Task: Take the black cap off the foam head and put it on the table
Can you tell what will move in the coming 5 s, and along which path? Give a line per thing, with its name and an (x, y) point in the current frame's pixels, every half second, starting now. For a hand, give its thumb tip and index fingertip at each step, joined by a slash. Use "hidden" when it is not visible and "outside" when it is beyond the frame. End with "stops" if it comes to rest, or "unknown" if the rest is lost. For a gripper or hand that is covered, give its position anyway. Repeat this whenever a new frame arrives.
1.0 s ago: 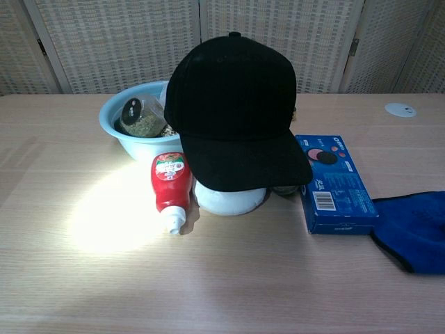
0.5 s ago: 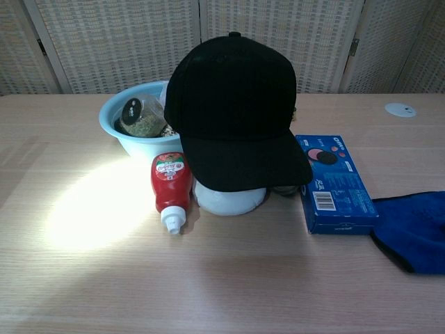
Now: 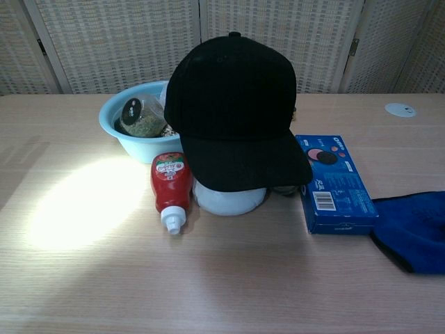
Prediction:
black cap: (235, 113) (235, 113) (235, 113) (235, 113) (235, 113) (228, 110) (224, 103) (228, 103) (229, 98) (225, 83) (216, 74)
five-fingered robot hand: outside (419, 162)/(371, 86) (361, 173)/(315, 100) (328, 185)/(280, 114) (307, 192)/(258, 123) (278, 190)/(230, 124) (264, 175)/(226, 126) (260, 163)/(241, 139) (258, 149)/(243, 131) (255, 109)/(241, 95) (253, 54)/(242, 42)

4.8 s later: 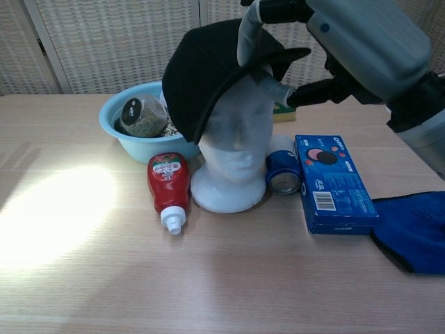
black cap: (221, 72) (207, 77) (197, 53) (207, 24) (243, 6) (283, 25) (316, 53) (324, 80) (330, 100) (337, 118) (349, 130)
white foam head: (229, 124) (236, 137) (235, 136) (241, 132) (241, 130) (238, 130) stops
five-fingered robot hand: (253, 72)/(243, 63) (252, 27)/(240, 10) outside outside outside outside (350, 8)/(342, 5) (354, 48)/(349, 34) (380, 94)/(375, 85) (391, 138)/(382, 107) (395, 166)/(362, 78)

